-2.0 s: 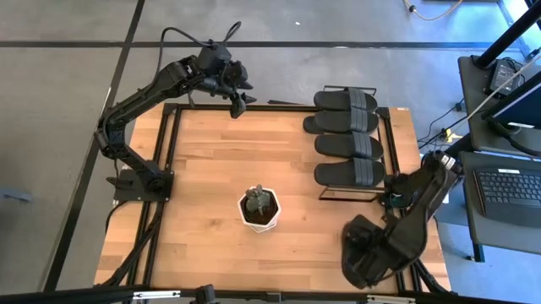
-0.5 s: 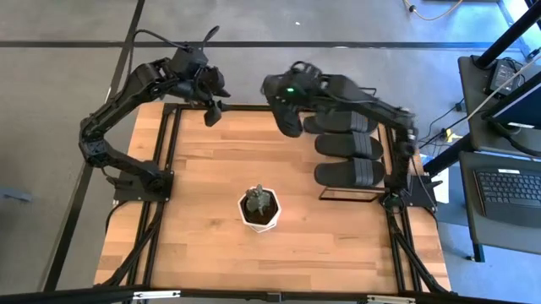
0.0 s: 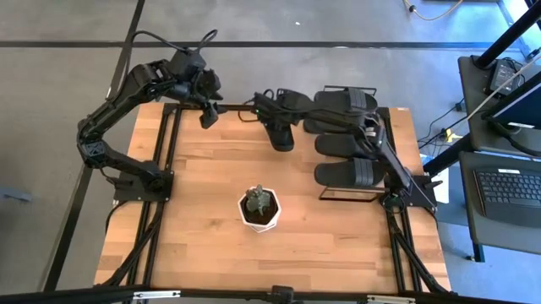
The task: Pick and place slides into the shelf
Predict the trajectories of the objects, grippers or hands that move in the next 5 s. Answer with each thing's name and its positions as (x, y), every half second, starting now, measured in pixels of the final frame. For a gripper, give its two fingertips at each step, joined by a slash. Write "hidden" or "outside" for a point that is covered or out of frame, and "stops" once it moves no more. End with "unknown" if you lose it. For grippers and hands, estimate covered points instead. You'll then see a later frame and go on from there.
black slide sandal: (277, 125) (278, 137) (278, 145) (277, 147) stops
robot's left gripper: (223, 100)/(226, 111) (221, 102)/(225, 113) (221, 102)/(225, 113) (223, 100)/(226, 112) (222, 101)/(225, 113) (222, 125)/(226, 134) (231, 147)/(235, 154) (234, 152)/(240, 159) (236, 155)/(242, 164) (243, 162)/(249, 170) (239, 153)/(246, 159)
robot's right gripper: (279, 114)/(279, 114) (286, 127)/(286, 127) (284, 137)/(285, 137) (281, 145)/(282, 145) (274, 148)/(277, 146) (274, 147)/(278, 145) (274, 147)/(278, 145) (274, 147)/(278, 145) (274, 147)/(278, 145) (274, 147)/(278, 145) (276, 152)/(280, 149)

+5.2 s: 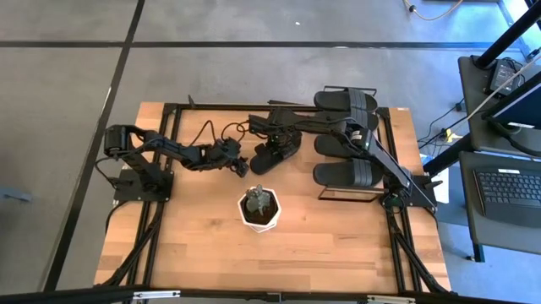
robot's left gripper: (241, 152)/(248, 158) (245, 162)/(251, 169) (244, 165)/(250, 172) (244, 167)/(250, 174) (246, 173)/(251, 180) (241, 161)/(248, 168) (240, 159)/(247, 164) (241, 160)/(248, 165) stops
robot's right gripper: (275, 153)/(280, 150) (274, 152)/(278, 149) (270, 149)/(274, 148) (266, 147)/(271, 147) (262, 142)/(267, 143) (258, 150)/(263, 150) (258, 150)/(262, 149) (262, 118)/(266, 114) (270, 117)/(274, 114) (273, 125)/(277, 122) (282, 134)/(286, 131)

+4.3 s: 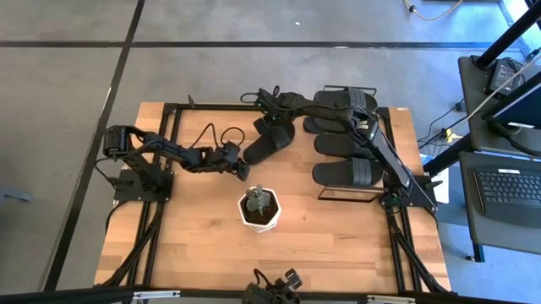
black slide sandal: (269, 143) (273, 146) (278, 150) (279, 150) (279, 150) (291, 150) (312, 149) (326, 149) (334, 148) stops
robot's left gripper: (242, 161)/(249, 166) (245, 159)/(252, 164) (245, 158)/(252, 163) (245, 158)/(252, 164) (246, 161)/(252, 167) (259, 154)/(264, 160) (281, 155)/(286, 162) (298, 153)/(302, 161) (304, 152)/(308, 161) (304, 150)/(308, 158) (305, 146)/(310, 155)
robot's right gripper: (269, 121)/(274, 118) (278, 130)/(282, 127) (285, 138)/(289, 134) (274, 123)/(279, 120) (279, 98)/(284, 95) (303, 91)/(309, 87) (320, 98)/(326, 94) (321, 101)/(328, 98) (319, 106)/(326, 103) stops

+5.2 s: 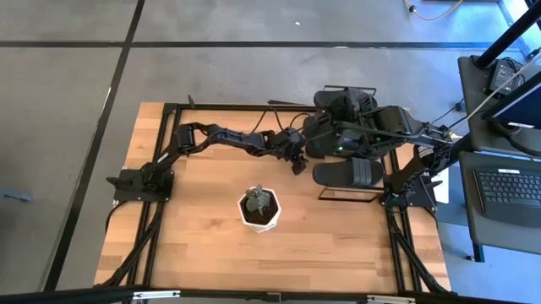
robot's left gripper: (304, 152)/(309, 160) (301, 130)/(305, 140) (281, 102)/(285, 114) (241, 97)/(247, 109) (206, 99)/(211, 111) (180, 113)/(185, 123) (174, 115)/(180, 125) (178, 117)/(183, 127) (177, 116)/(183, 126) (172, 112)/(180, 120) (173, 113)/(180, 121)
robot's right gripper: (319, 110)/(325, 106) (334, 96)/(341, 92) (339, 109)/(345, 106) (314, 106)/(319, 102) (335, 89)/(340, 85) (360, 97)/(366, 93) (366, 115)/(370, 112) (394, 111)/(400, 109) (394, 112)/(399, 112) (397, 109)/(403, 110) (407, 108)/(413, 110)

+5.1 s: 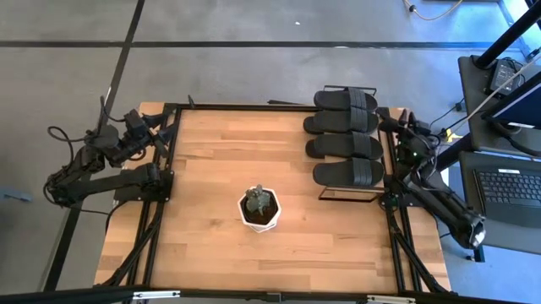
robot's left gripper: (173, 113)/(181, 122) (172, 120)/(179, 128) (193, 125)/(199, 132) (200, 130)/(207, 137) stops

